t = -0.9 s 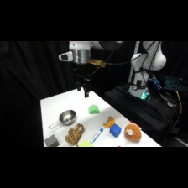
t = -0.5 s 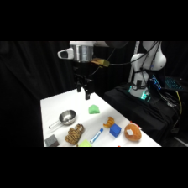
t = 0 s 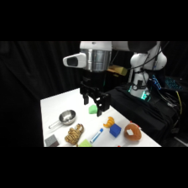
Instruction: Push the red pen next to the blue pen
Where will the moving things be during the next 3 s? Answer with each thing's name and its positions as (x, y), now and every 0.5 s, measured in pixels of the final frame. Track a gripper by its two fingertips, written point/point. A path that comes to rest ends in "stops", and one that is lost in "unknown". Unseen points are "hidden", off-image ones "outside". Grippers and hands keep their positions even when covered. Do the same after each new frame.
red pen: (115, 153) hidden hidden hidden hidden hidden (92, 143)
black robot gripper: (86, 104)/(99, 116) (96, 130)/(112, 147) outside outside outside outside (100, 139)/(108, 149)

